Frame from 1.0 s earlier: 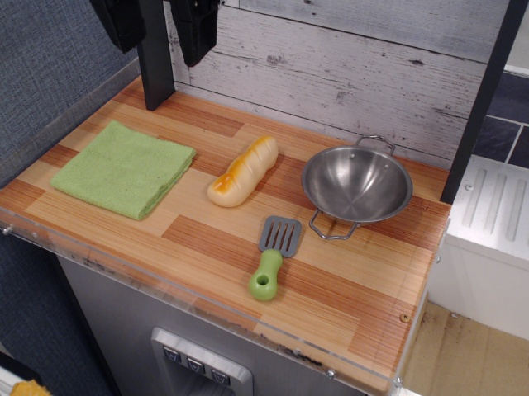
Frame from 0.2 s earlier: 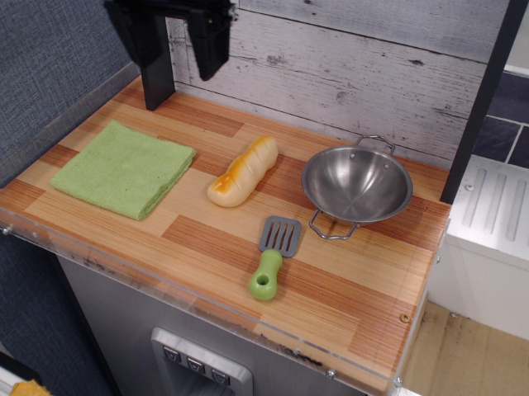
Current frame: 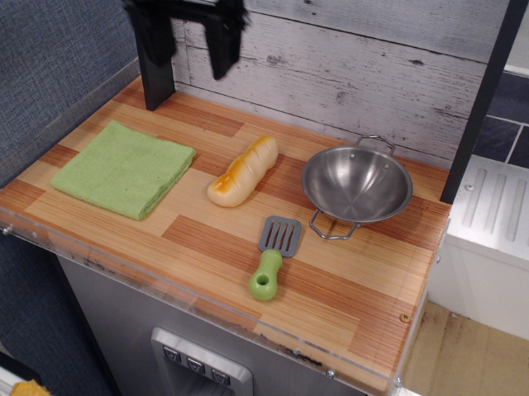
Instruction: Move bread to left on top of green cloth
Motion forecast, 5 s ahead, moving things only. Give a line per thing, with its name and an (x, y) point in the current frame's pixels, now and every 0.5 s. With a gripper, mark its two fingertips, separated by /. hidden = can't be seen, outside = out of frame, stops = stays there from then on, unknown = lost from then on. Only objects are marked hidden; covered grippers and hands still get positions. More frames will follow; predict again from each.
toy bread loaf: (244, 172) (244, 172) (244, 172) (244, 172) (244, 172) (245, 172) (226, 145) (173, 72) (105, 97) (91, 138) (73, 149)
black robot gripper: (161, 64)/(219, 78) (194, 107)/(248, 123) (204, 137)/(256, 152) (203, 150)/(253, 166) (230, 163)/(277, 176) (233, 169)/(271, 181) (217, 141)/(253, 152) (165, 66)/(204, 77) (102, 91)/(136, 103) (88, 128)/(124, 142) (69, 139)/(103, 152)

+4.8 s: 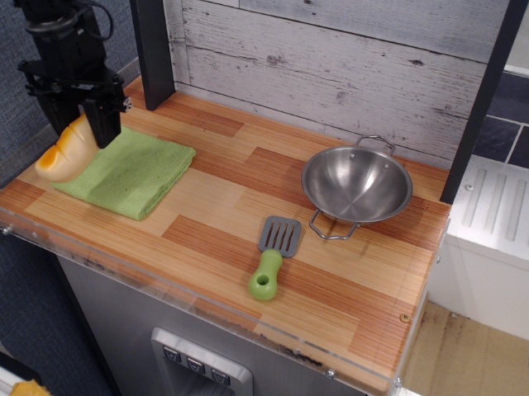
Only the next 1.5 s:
toy bread loaf: (72, 145) (75, 155) (84, 163) (92, 171)
black robot gripper: (69, 134)/(103, 148) (74, 137)/(110, 149) (103, 105)/(147, 117) (132, 73)/(184, 85)

